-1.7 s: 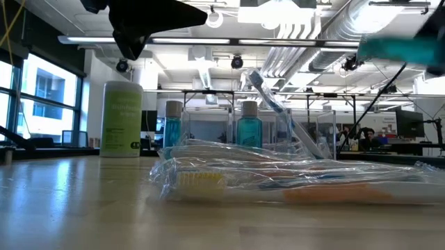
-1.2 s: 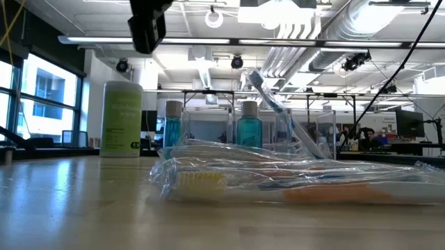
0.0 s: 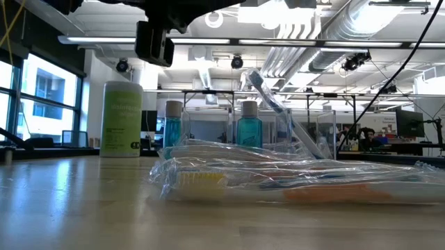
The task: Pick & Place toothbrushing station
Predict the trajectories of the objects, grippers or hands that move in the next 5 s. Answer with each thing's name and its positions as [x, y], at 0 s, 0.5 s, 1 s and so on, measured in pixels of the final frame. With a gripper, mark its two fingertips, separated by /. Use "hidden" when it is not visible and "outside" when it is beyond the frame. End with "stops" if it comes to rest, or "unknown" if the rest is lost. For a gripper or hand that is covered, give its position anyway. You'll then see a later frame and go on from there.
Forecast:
teal mouthwash bottle: hidden hidden [266, 13] [253, 20] [251, 23] [248, 17] hidden hidden hidden hidden hidden
robot's left gripper: outside outside [242, 10]/outside [241, 17]/outside [247, 34]/[255, 8] [250, 23]/[254, 5] [253, 2]/outside [257, 2]/outside outside outside outside
robot's right gripper: outside [285, 7]/[268, 4] [272, 28]/[257, 25] [264, 43]/[253, 40] [271, 54]/[258, 50] [268, 52]/[256, 48] [299, 7]/outside [413, 10]/[383, 10] [398, 29]/[388, 34] outside outside

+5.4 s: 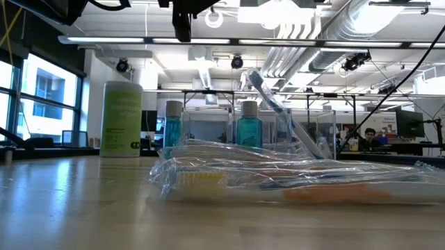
teal mouthwash bottle: hidden hidden hidden [248, 1] [268, 44] [252, 86] [251, 105] [249, 118] [248, 126] stops
robot's left gripper: outside outside outside outside outside outside outside outside outside outside [196, 37]/[177, 4]
robot's right gripper: outside outside outside outside [255, 20]/[256, 25] [236, 66]/[237, 68] [236, 86]/[238, 87] [234, 86]/[238, 88] [246, 26]/[247, 28] outside outside

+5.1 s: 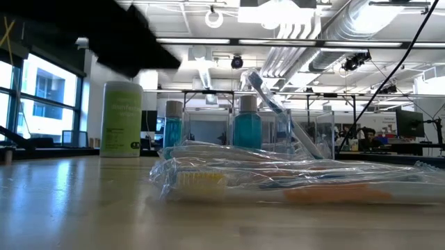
wrapped orange toothbrush: [286, 173] [289, 172] [293, 171] [292, 168] [292, 167] [305, 156] [317, 109] [308, 60] [294, 45] [291, 31] [287, 18]
wrapped blue toothbrush: [298, 181] [298, 181] [301, 181] [306, 182] [310, 183] [318, 183] [324, 163] [319, 136] [313, 125] [313, 115] [313, 105]
wrapped orange toothbrush with yellow bristles: [305, 191] [305, 191] [305, 193] [305, 194] [305, 196] [302, 206] [297, 217] [296, 220] stops
robot's left gripper: [181, 65]/[157, 42] [183, 157]/[163, 160] [187, 159]/[168, 161] [187, 186]/[171, 190] [189, 188]/[176, 189] [183, 184]/[182, 184] [192, 110]/[192, 110] [199, 96]/[199, 96] [194, 49]/[194, 49] [192, 37]/[192, 37] [192, 38]/[192, 38]

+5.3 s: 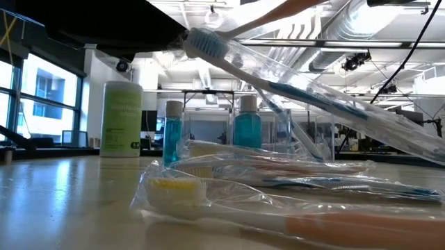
wrapped blue toothbrush: [313, 99] [305, 135] [297, 171] [292, 193] stops
robot's left gripper: [192, 37]/[192, 37] [191, 38]/[188, 33] [193, 12]/outside outside outside outside outside outside outside outside outside

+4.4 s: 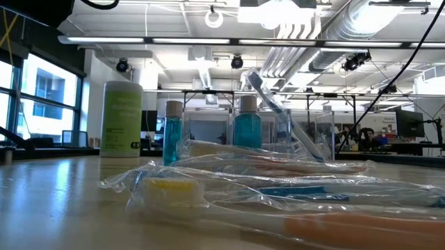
wrapped orange toothbrush: hidden hidden hidden hidden hidden [214, 25] [214, 40] [211, 42] [206, 56] [202, 80] [203, 94]
robot's left gripper: outside outside outside outside outside outside [221, 32]/[221, 31] [215, 35]/[216, 35] [213, 42]/[213, 41] [212, 77]/[214, 75] [216, 78]/[218, 76]

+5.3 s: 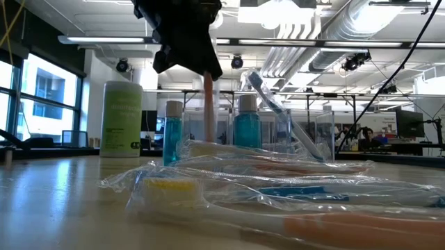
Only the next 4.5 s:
wrapped orange toothbrush: [209, 93] [207, 93] [205, 93] [205, 93] [208, 95] [211, 95] [216, 97] [221, 112] stops
robot's left gripper: [218, 77]/[220, 74] [216, 79]/[218, 76] [215, 79]/[217, 76] [215, 80]/[217, 77] [212, 83]/[220, 72] [216, 81]/[226, 66] [217, 78]/[227, 60] [215, 72]/[224, 56] [172, 63]/[177, 41] [167, 60]/[163, 42]

